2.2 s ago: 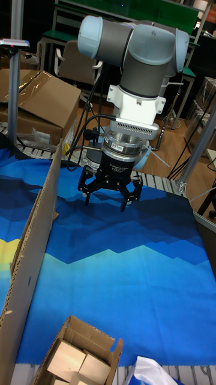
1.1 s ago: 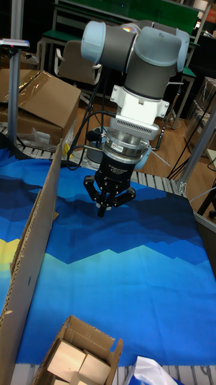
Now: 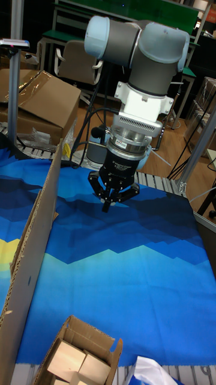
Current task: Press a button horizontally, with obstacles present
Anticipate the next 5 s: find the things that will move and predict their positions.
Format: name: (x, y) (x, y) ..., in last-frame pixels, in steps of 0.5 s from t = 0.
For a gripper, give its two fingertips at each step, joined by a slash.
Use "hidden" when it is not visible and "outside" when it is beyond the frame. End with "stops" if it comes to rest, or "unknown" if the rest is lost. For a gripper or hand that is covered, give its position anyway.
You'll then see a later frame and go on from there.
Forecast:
black two-finger robot gripper: (104, 211)/(106, 212) (109, 201)/(112, 202) (114, 190)/(117, 191) (119, 184)/(121, 185) (121, 181)/(124, 182) (122, 180)/(125, 181) (125, 181)/(128, 181) (117, 181)/(120, 182) (105, 177)/(108, 178) (77, 162)/(80, 163) (56, 158)/(59, 159)

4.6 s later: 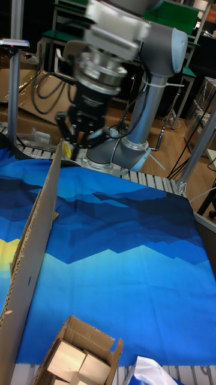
black two-finger robot gripper: (72, 159)/(75, 160) (54, 158)/(57, 159) (45, 159)/(48, 159) (37, 159)/(40, 160) (20, 173)/(23, 173) (3, 186)/(6, 187) outside outside outside outside outside

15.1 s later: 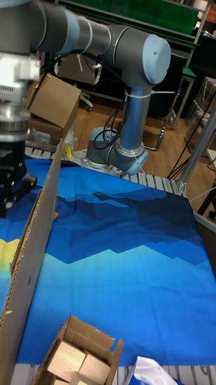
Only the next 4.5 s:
black two-finger robot gripper: (0, 217)/(4, 218) (23, 210)/(27, 210) (46, 202)/(49, 203) (63, 200)/(67, 201) (72, 207)/(75, 207) (80, 210)/(83, 210) (92, 208)/(95, 209) (98, 212)/(102, 213) (97, 227)/(100, 227) (96, 238)/(99, 239)

